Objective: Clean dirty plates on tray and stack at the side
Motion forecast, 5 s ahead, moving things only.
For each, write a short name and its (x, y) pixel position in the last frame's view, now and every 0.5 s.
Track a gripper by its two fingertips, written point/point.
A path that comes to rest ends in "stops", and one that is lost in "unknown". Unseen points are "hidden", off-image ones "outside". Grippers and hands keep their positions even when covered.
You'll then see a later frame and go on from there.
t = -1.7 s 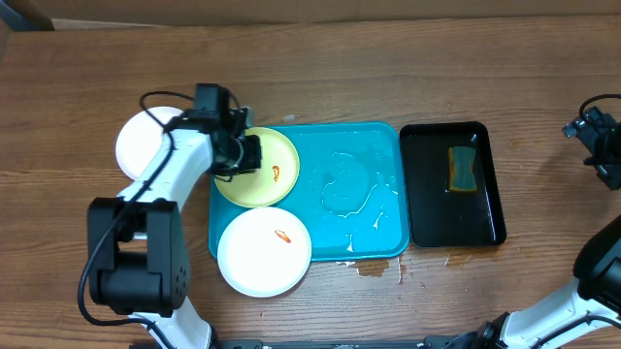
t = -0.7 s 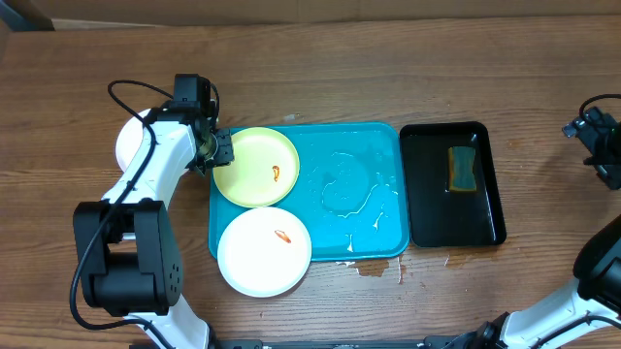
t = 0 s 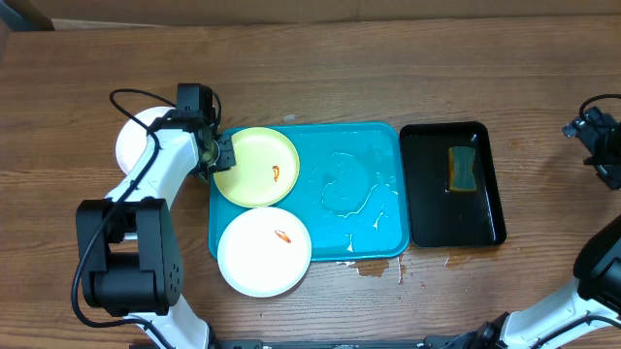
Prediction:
yellow-green plate: (256, 167) (256, 167) (256, 167) (257, 167) (259, 167) (274, 166) (314, 167) (349, 168) stops
robot's left gripper: (212, 164)/(223, 162) (213, 164)/(222, 162) (211, 163)/(220, 161) (212, 166)/(219, 164) (216, 167)/(222, 166) (232, 164)/(239, 163) (277, 168)/(285, 168) (297, 163)/(319, 165) (269, 176)/(293, 176) (241, 201)/(271, 201) (229, 287)/(248, 276)

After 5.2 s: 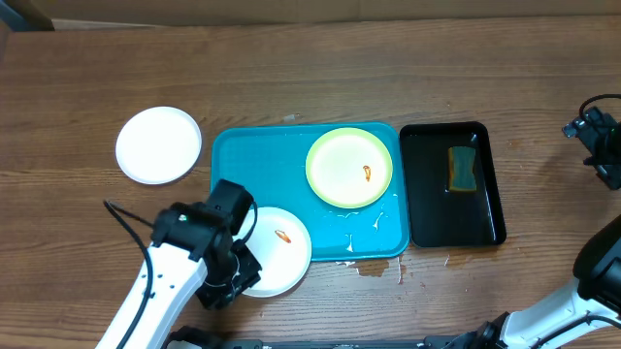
white plate with sauce stain: (264, 252) (264, 252) (265, 250) (265, 250) (272, 251) (277, 244) (261, 229) (258, 214) stops
robot's left gripper: (233, 298)/(248, 286) (243, 299)/(252, 289) (244, 301)/(251, 293) (243, 299)/(248, 292) (243, 293)/(244, 292) (247, 280)/(247, 280) (221, 264)/(222, 264) (201, 261)/(222, 244) (215, 168)/(241, 158) (284, 153)/(305, 150) (298, 160)/(309, 159)

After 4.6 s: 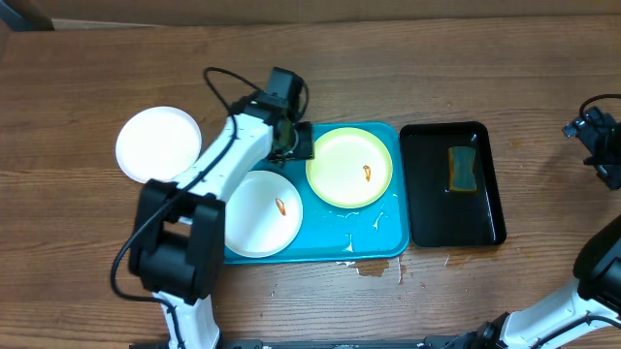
robot's left gripper: (292, 152)/(311, 150) (299, 160)/(309, 159) (306, 162)/(315, 162) (307, 159)/(315, 160) (307, 157)/(316, 158) stops
robot's right gripper: (569, 135)/(600, 173) (569, 135)/(600, 173) (569, 135)/(600, 173) (558, 138)/(587, 176) (487, 130)/(518, 158) (462, 162)/(487, 168) (450, 178)/(474, 184) (440, 180)/(471, 190) (444, 155)/(477, 164) (454, 168)/(460, 170) (442, 172)/(467, 178)

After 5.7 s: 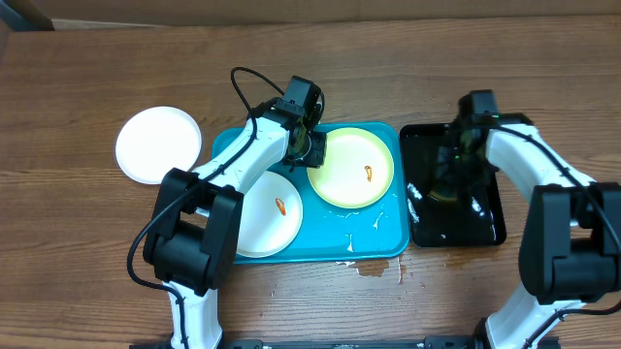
green and yellow sponge: (445, 177) (432, 180) (432, 180) (433, 180) (433, 180) (434, 180) (436, 180) (440, 177) (445, 173) (449, 173) (452, 173)
robot's right gripper: (438, 180)/(447, 182) (422, 182)/(446, 185) (422, 168)/(447, 170) (430, 167)/(440, 168) (427, 187)/(454, 190) (428, 191)/(444, 193) (432, 179)/(438, 179) (440, 181)/(441, 181) (447, 169)/(447, 169) (454, 165)/(454, 165) (455, 167)/(455, 167)

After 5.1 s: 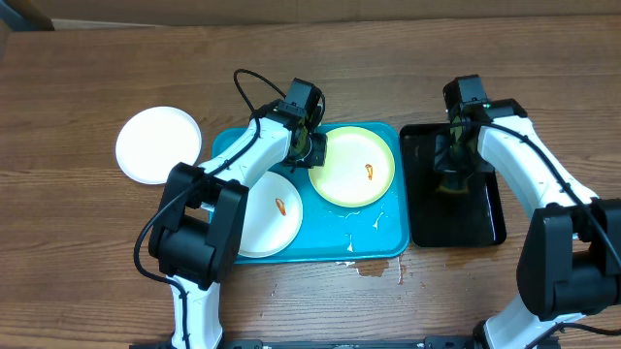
green and yellow sponge: (453, 174) (461, 171) (455, 170) (432, 165) (398, 157) (382, 158) (380, 164) (379, 170) (379, 173) (364, 170) (396, 162)
robot's right gripper: (457, 168)/(457, 168) (472, 161)/(472, 161) (457, 162)/(457, 162) (455, 162)/(455, 162) (399, 146)/(399, 146) (383, 148)/(383, 148) (384, 154)/(384, 154) (384, 166)/(384, 166) (377, 170)/(377, 170) (359, 170)/(359, 170) (387, 145)/(387, 145)

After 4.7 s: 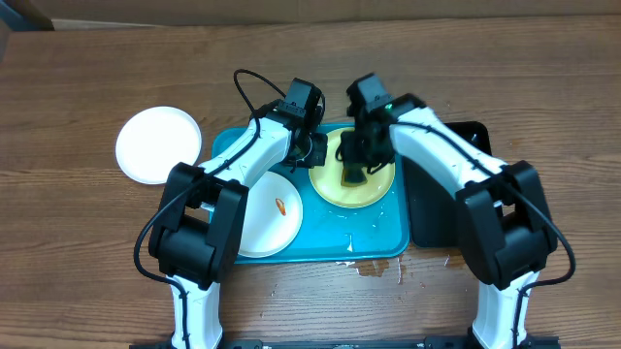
yellow-green plate: (352, 168) (352, 168) (352, 168) (352, 168) (352, 167) (352, 167) (351, 166) (346, 161) (342, 157) (346, 122) (386, 120)
green and yellow sponge: (353, 168) (425, 158) (457, 168) (454, 176) stops
robot's left gripper: (313, 158)/(313, 158) (313, 158)/(313, 158) (313, 158)/(313, 158) (313, 158)/(313, 158) (313, 158)/(313, 158) (312, 158)/(314, 158) (309, 158)/(316, 159) (312, 159)/(313, 159) (302, 145)/(302, 145) (301, 108)/(301, 108) (346, 104)/(346, 104)
robot's right gripper: (354, 159)/(354, 159) (427, 152)/(427, 152) (460, 161)/(461, 162) (452, 171)/(457, 172) (446, 156)/(472, 163) (443, 170)/(470, 178) (443, 134)/(478, 146) (473, 100)/(518, 122) stops

